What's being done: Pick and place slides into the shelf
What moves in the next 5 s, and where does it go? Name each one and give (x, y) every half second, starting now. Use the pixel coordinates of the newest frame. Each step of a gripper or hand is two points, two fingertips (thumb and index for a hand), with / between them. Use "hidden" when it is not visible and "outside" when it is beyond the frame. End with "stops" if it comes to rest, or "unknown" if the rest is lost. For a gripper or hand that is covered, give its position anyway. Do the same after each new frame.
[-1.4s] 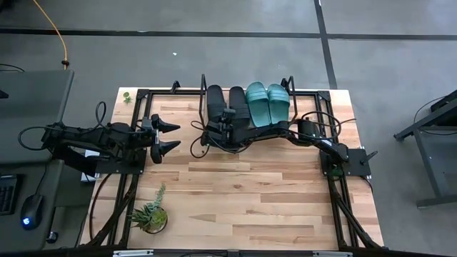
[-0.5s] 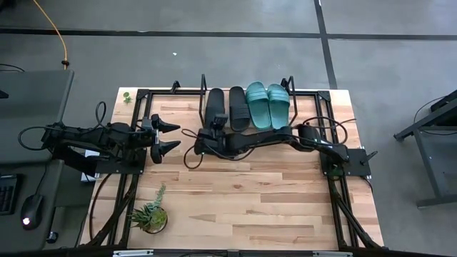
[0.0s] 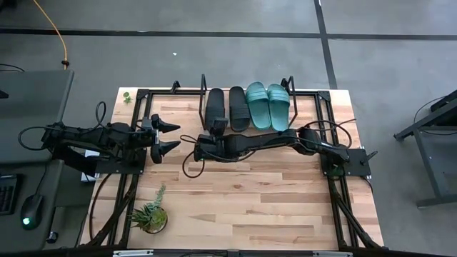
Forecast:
robot's right gripper: (212, 132)/(213, 128) (200, 151)/(200, 146) (199, 154)/(198, 149) (203, 156)/(203, 151) (214, 150)/(213, 147) (226, 142)/(226, 141) (250, 125)/(249, 124) (273, 117)/(272, 117) (285, 132)/(285, 131) (297, 129)/(297, 128) (300, 125)/(300, 124)

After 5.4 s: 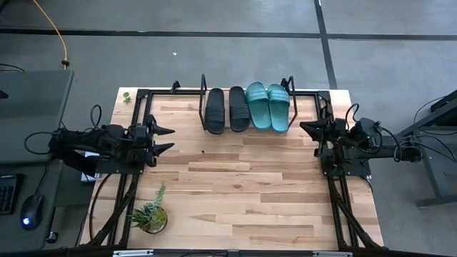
robot's left gripper: (175, 132)/(175, 143) (173, 133)/(173, 145) (174, 134)/(173, 145) (175, 135)/(175, 147) (177, 137)/(176, 148) (178, 139)/(178, 150) stops
robot's right gripper: (299, 124)/(299, 123) (298, 127)/(298, 127) (297, 129)/(297, 128) (296, 134)/(296, 133) (295, 134)/(296, 133) (289, 134)/(289, 133) (284, 139)/(285, 138) stops

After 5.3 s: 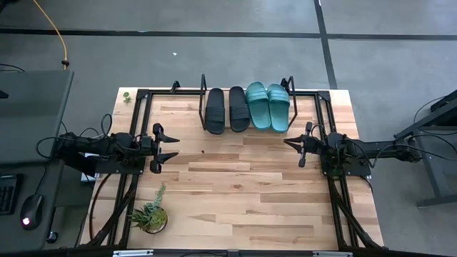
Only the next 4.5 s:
human hand: outside outside outside outside outside outside outside (0, 236)/(9, 226) (10, 215)/(22, 202) (12, 214)/(24, 202)

